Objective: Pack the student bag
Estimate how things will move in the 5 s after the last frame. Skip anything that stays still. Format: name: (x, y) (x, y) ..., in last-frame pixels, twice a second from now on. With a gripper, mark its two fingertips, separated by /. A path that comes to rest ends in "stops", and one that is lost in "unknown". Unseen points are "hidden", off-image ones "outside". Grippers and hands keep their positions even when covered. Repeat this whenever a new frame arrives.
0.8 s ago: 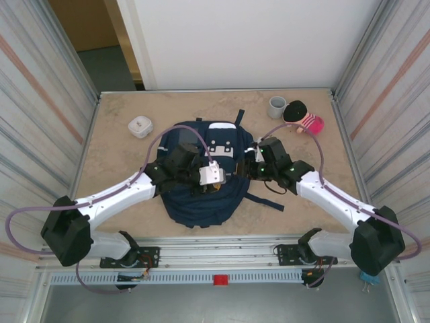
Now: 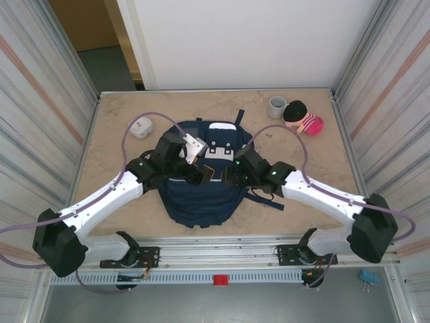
navy blue backpack: (204, 172) (204, 172) (204, 172) (216, 166) (224, 162) stops
robot's left gripper: (197, 160)/(211, 171) (183, 164)/(200, 169) (165, 173)/(178, 170) (185, 170)/(192, 168) (195, 170)/(202, 167) (183, 171)/(197, 167) (138, 139)/(166, 141) (123, 165)/(148, 165) (134, 160)/(157, 163) (127, 150)/(150, 149) (127, 151)/(150, 150)
robot's right gripper: (228, 175)/(248, 176) (227, 189)/(247, 191) (233, 170)/(251, 174) (244, 169)/(258, 175) (254, 164)/(267, 170) (258, 154)/(275, 161) (295, 133)/(320, 139) (290, 159)/(314, 162) (284, 156)/(307, 156) (289, 148)/(311, 150) (289, 148)/(312, 151)

